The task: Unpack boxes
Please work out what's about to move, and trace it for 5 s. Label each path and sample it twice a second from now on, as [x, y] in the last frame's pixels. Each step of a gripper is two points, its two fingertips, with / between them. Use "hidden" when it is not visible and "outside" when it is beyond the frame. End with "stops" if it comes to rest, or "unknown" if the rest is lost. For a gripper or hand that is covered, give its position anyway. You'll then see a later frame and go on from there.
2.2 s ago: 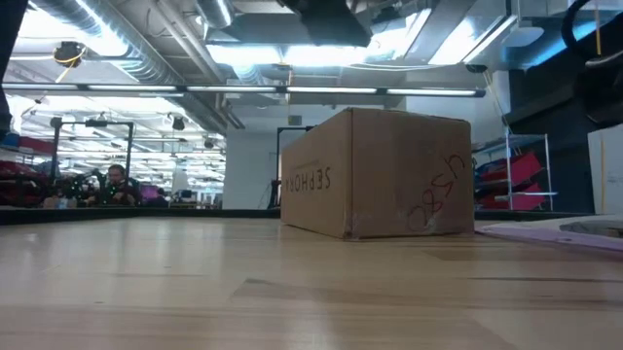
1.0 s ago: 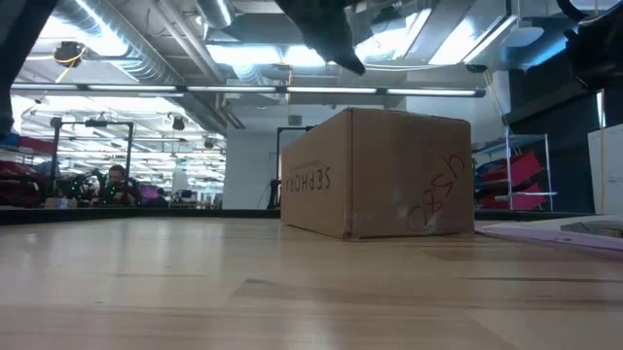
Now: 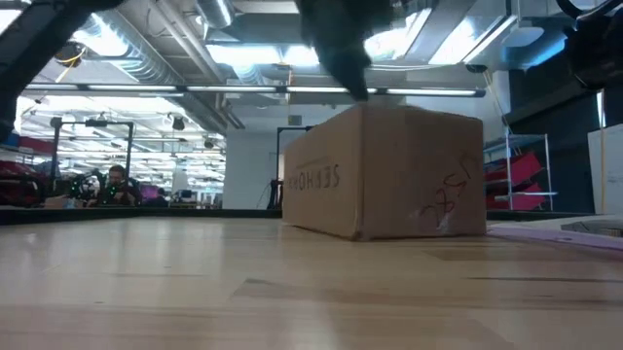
brown cardboard Sephora box: [382, 173] [375, 173] [395, 171] [400, 170] [400, 170] [400, 170] [400, 170] [400, 170] [400, 170] [383, 168] [367, 166]
robot's left gripper: [362, 104]/[362, 104] [394, 106]/[394, 106] [403, 72]/[403, 72] [345, 53]/[345, 53] [326, 78]/[326, 78] [307, 59]/[307, 59] [300, 60]/[300, 60] [331, 69]/[331, 69] [305, 117]/[305, 117] [287, 164]/[287, 164] [301, 155]/[301, 155]
robot's right gripper: outside outside outside [533, 38]/[541, 51] outside outside [390, 55]/[390, 55] [409, 100]/[409, 100] [437, 133]/[437, 133] [418, 133]/[418, 133] [415, 130]/[415, 130]

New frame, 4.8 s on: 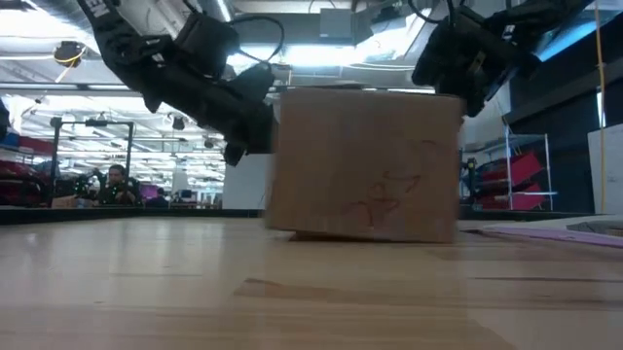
robot's left gripper: [301, 151]/[301, 151] [301, 129]/[301, 129] [343, 88]/[343, 88] [371, 109]/[371, 109] [363, 123]/[360, 120] [358, 130]/[369, 123] [353, 88]/[390, 71] [347, 81]/[377, 75] [329, 88]/[350, 89] [327, 97]/[349, 103] [326, 104]/[349, 112]
robot's right gripper: [416, 130]/[416, 130] [412, 87]/[412, 87] [399, 132]/[399, 132] [399, 131]/[399, 131] [402, 132]/[402, 132] [403, 133]/[403, 133] [398, 120]/[398, 120] [400, 120]/[400, 120] [399, 133]/[399, 133] stops

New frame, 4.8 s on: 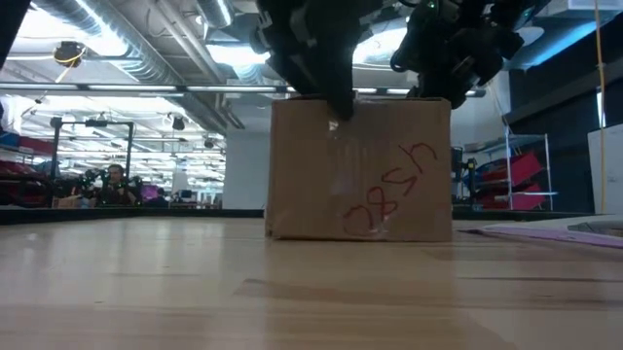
brown cardboard Sephora box: [359, 170] [355, 168] [349, 168] [349, 168] [339, 171] [334, 172] [336, 172] [338, 171] [340, 169] [341, 168] [345, 166]
robot's left gripper: [324, 109]/[348, 116] [335, 92]/[358, 98] [338, 84]/[361, 89] [353, 87]/[380, 89] [341, 115]/[367, 122] [313, 114]/[332, 127] [313, 100]/[330, 114] [300, 91]/[315, 107] [279, 89]/[296, 106] [294, 95]/[295, 95] [288, 101]/[288, 101]
robot's right gripper: [402, 131]/[402, 131] [403, 132]/[403, 132] [403, 131]/[403, 131] [403, 132]/[403, 132] [405, 136]/[405, 136] [404, 136]/[404, 136] [405, 137]/[405, 137] [407, 137]/[407, 137] [408, 137]/[408, 137] [408, 137]/[408, 137] [420, 137]/[420, 137]

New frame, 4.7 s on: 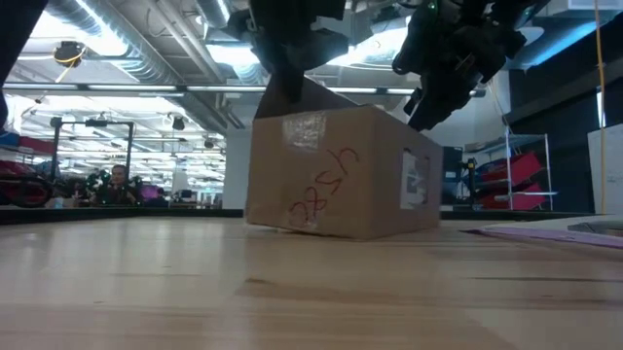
brown cardboard Sephora box: [342, 167] [347, 165] [351, 163] [355, 167] [353, 159] [361, 156] [370, 158] [379, 160] [388, 161] [392, 165] [405, 170]
robot's left gripper: [293, 98]/[294, 98] [285, 102]/[285, 102] [283, 115]/[283, 115] [291, 98]/[291, 98] [292, 74]/[292, 74] [297, 70]/[297, 70] [297, 69]/[297, 69] [307, 72]/[307, 72] [319, 78]/[319, 78] [314, 109]/[314, 109] [312, 132]/[312, 132]
robot's right gripper: [409, 136]/[409, 136] [423, 135]/[423, 135] [421, 89]/[418, 90] [381, 55]/[373, 54] [378, 56]/[372, 55] [402, 79]/[396, 81] [410, 114]/[405, 117] [411, 100]/[405, 105] [410, 98]/[404, 104] [406, 78]/[399, 84] [380, 66]/[372, 66]

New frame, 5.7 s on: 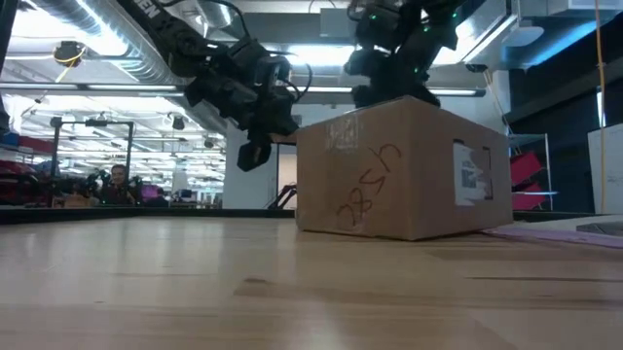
brown cardboard Sephora box: [401, 169] [401, 169] [400, 168] [399, 170] [397, 171] [397, 172] [392, 172] [387, 171] [388, 171] [396, 170] [406, 163]
robot's left gripper: [304, 147]/[304, 147] [309, 144]/[310, 139] [291, 169]/[297, 145] [277, 178]/[289, 162] [286, 176]/[298, 161] [304, 164]/[316, 144] [313, 157]/[323, 135] [315, 154]/[326, 132] [320, 154]/[330, 134] [320, 173]/[331, 155] [316, 178]/[330, 162]
robot's right gripper: [369, 147]/[351, 141] [365, 154]/[356, 151] [363, 154]/[354, 150] [362, 165]/[352, 161] [359, 172]/[355, 170] [361, 171]/[360, 171] [352, 156]/[346, 153] [380, 90]/[368, 105] [391, 128]/[380, 146] [419, 115]/[407, 141] [426, 86]/[415, 118]

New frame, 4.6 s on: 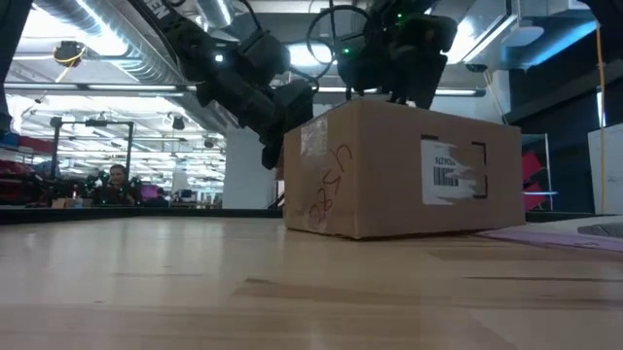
brown cardboard Sephora box: [400, 170] [408, 161] [417, 158] [415, 156] [413, 154] [403, 168] [400, 160] [403, 150] [400, 162] [401, 162] [405, 154]
robot's left gripper: [320, 176]/[332, 158] [316, 178]/[330, 163] [316, 179]/[330, 164] [313, 181]/[328, 167] [312, 182]/[328, 167] [313, 187]/[328, 171] [311, 188]/[326, 172] [313, 187]/[328, 172] [314, 187]/[329, 172] [314, 186]/[329, 172] [332, 140]/[346, 122]
robot's right gripper: [425, 112]/[412, 139] [421, 73]/[409, 106] [433, 36]/[417, 77] [447, 3]/[430, 54] outside/[469, 34] [480, 112]/[451, 138] [463, 73]/[446, 87] [433, 57]/[409, 79] [476, 139]/[443, 158] [437, 144]/[437, 144] [429, 142]/[429, 142]

